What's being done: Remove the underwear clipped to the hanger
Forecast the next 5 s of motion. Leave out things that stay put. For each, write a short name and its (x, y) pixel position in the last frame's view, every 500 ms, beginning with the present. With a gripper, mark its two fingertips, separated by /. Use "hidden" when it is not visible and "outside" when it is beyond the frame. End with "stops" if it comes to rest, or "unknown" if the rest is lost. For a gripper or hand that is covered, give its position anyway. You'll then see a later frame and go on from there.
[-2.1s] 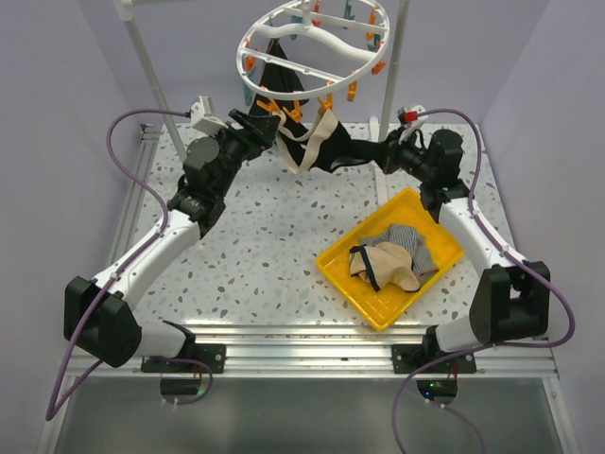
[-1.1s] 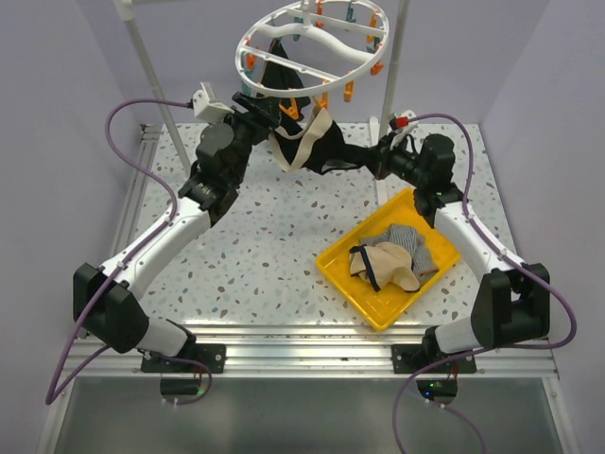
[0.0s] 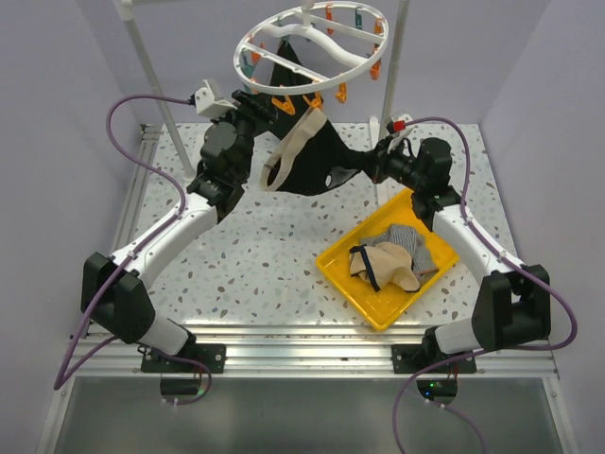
black underwear with beige waistband: (309, 159) (306, 159) (301, 160) (297, 162) (297, 160) (299, 159) (298, 159) (296, 159) (294, 159) (341, 198) (331, 204)
black underwear with thin orange trim: (289, 93) (291, 91) (298, 90) (305, 92) (305, 93) (299, 92) (298, 92) (304, 93) (309, 94) (309, 98) (295, 102)
robot's left gripper: (254, 98)/(270, 89) (232, 114)/(254, 101) (262, 122)/(284, 117) (279, 112)/(302, 105) (264, 113)/(292, 107) (268, 113)/(293, 108) (275, 111)/(300, 105) (276, 105)/(301, 99) (283, 98)/(295, 94) (280, 96)/(300, 90) (272, 104)/(301, 99)
robot's right gripper: (354, 157)/(354, 157) (350, 159)/(351, 158) (341, 162)/(341, 162) (339, 163)/(339, 163) (339, 163)/(339, 163) (338, 163)/(339, 163) (337, 164)/(337, 164) (334, 165)/(335, 165) (333, 165)/(333, 165) (333, 165)/(333, 165) (332, 172)/(334, 169)

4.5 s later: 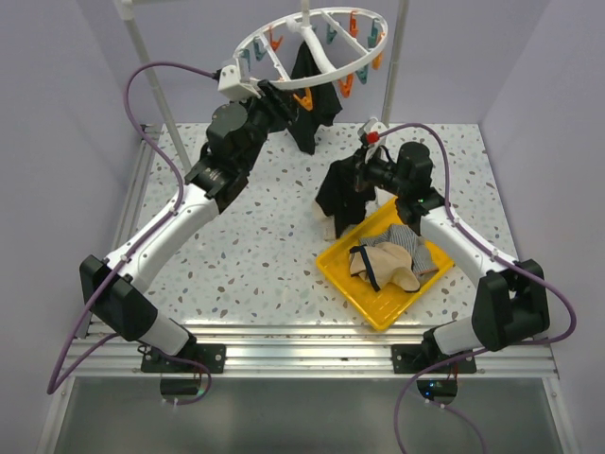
black underwear with beige waistband: (342, 198) (331, 203) (330, 207) (330, 209) (330, 209) (330, 209) (330, 210) (334, 208) (364, 242) (386, 268) (387, 270)
black underwear with thin orange trim: (311, 97) (295, 102) (294, 102) (297, 102) stops
robot's left gripper: (282, 95)/(297, 91) (274, 103)/(302, 98) (263, 124)/(294, 127) (234, 153)/(271, 166) (265, 205)/(290, 227) (306, 199)/(318, 223) (323, 215)/(325, 219) (324, 203)/(324, 203) (349, 233)/(349, 233) (386, 259)/(386, 259) (378, 256)/(382, 272)
robot's right gripper: (333, 165)/(333, 165) (332, 172)/(334, 169) (331, 182)/(338, 173) (346, 213)/(361, 189) (370, 222)/(386, 198) (377, 234)/(394, 209) (377, 233)/(394, 209) (377, 230)/(395, 207) (391, 205)/(418, 192) (407, 188)/(439, 182) (401, 191)/(430, 181)

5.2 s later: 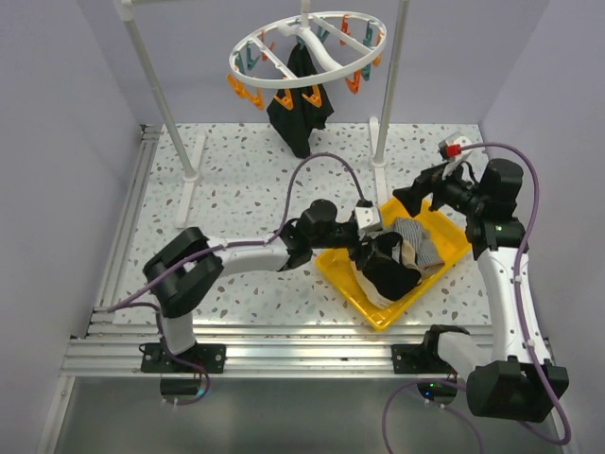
black underwear with thin orange trim: (300, 102) (300, 102) (300, 102) (300, 102) (300, 102) (300, 102) (299, 102) (300, 102) (300, 102) (298, 104) (288, 113)
white hanging rack frame: (265, 104) (265, 104) (265, 104) (265, 104) (265, 104) (265, 104) (265, 104) (264, 104) (263, 104) (262, 104) (252, 107)
robot's left gripper: (383, 231)/(390, 259) (361, 232)/(371, 265) (277, 213)/(306, 231) (240, 230)/(272, 238) (234, 236)/(266, 243) (234, 235)/(266, 241) (239, 198)/(265, 194) (279, 163)/(293, 155) (281, 146)/(289, 136) (285, 130)/(287, 127) (277, 144)/(277, 144)
robot's right gripper: (395, 190)/(422, 171) (381, 175)/(401, 144) (331, 136)/(344, 88) (277, 98)/(285, 61) (252, 102)/(254, 77) (261, 96)/(264, 76) (287, 111)/(305, 68) (343, 183)/(366, 134) (356, 218)/(380, 182) (362, 209)/(388, 176) (361, 208)/(387, 176)

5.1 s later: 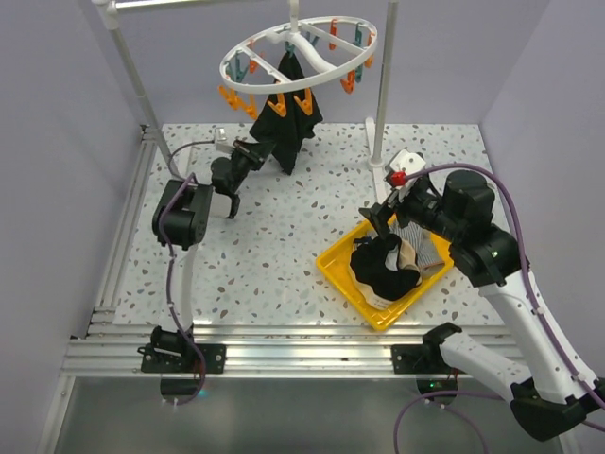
black underwear with thin orange trim: (286, 114) (259, 117) (243, 124) (245, 142) (270, 159) (289, 164) (310, 172) (317, 172) (318, 171) (318, 170) (307, 167)
white round clip hanger: (298, 61) (295, 59) (294, 59) (295, 59) (298, 59) (296, 56) (288, 49) stops
robot's left gripper: (274, 142)/(274, 142) (248, 144)/(248, 144) (229, 133)/(229, 133) (247, 150)/(247, 150) (278, 170)/(278, 170) (329, 187)/(329, 187) (350, 182)/(350, 182) (355, 187)/(355, 187) (355, 189)/(355, 189) (353, 184)/(358, 194) (333, 176)/(352, 202)
robot's right gripper: (361, 207)/(387, 175) (363, 206)/(390, 173) (364, 205)/(392, 172) (351, 199)/(375, 166) (343, 186)/(367, 155) (346, 176)/(372, 146) (354, 158)/(384, 135) (352, 157)/(382, 136) (340, 154)/(366, 133) (331, 159)/(354, 143) (332, 155)/(357, 140)

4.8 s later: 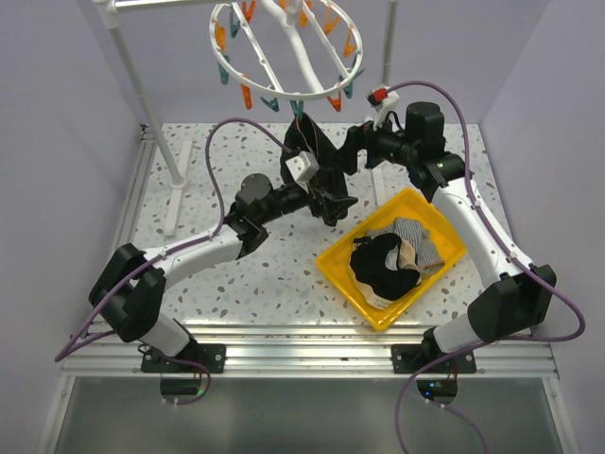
black underwear with thin orange trim: (316, 167) (293, 165) (272, 161) (252, 157) (260, 153) (256, 152) (259, 151) (286, 163) (296, 173) (301, 174) (308, 173)
white round clip hanger: (286, 48) (289, 48) (295, 49) (302, 49) (304, 51) (301, 51) (300, 51) (299, 53) (298, 51) (286, 49) (284, 48)
robot's left gripper: (342, 174)/(357, 199) (310, 183)/(335, 206) (282, 177)/(314, 192) (272, 180)/(307, 190) (240, 173)/(279, 181) (194, 189)/(233, 185) (188, 197)/(226, 191) (223, 168)/(255, 164) (241, 131)/(265, 134) (255, 121)/(270, 127) (266, 134)/(286, 142)
robot's right gripper: (330, 157)/(354, 142) (333, 157)/(358, 140) (331, 170)/(354, 153) (333, 176)/(355, 157) (313, 207)/(327, 178) (273, 210)/(292, 184) (274, 187)/(275, 186) (322, 174)/(322, 174) (338, 200)/(338, 199) stops

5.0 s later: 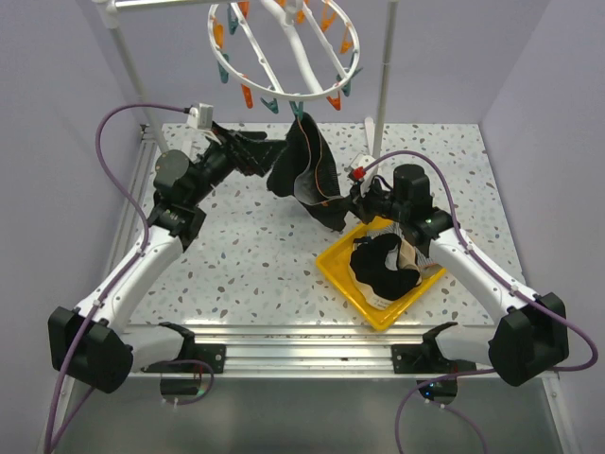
black underwear with thin orange trim: (308, 173) (306, 174) (303, 175) (300, 175) (306, 197) (313, 219) (314, 222) (315, 222) (319, 222) stops
robot's left gripper: (266, 133)/(286, 141) (268, 136)/(293, 137) (270, 116)/(297, 121) (272, 105)/(297, 111) (282, 98)/(284, 99) (271, 96)/(297, 105) (253, 122)/(284, 136) (245, 173)/(275, 188) (273, 209)/(298, 220) (305, 217)/(327, 219) (321, 233)/(321, 233)
robot's right gripper: (341, 202)/(341, 201) (339, 203)/(339, 203) (337, 204)/(337, 203) (337, 203)/(337, 203) (337, 203)/(337, 203) (337, 203)/(337, 203) (335, 208)/(335, 208) (331, 218)/(346, 193) (353, 218)/(370, 194) (370, 225)/(390, 204) (374, 227)/(395, 209)

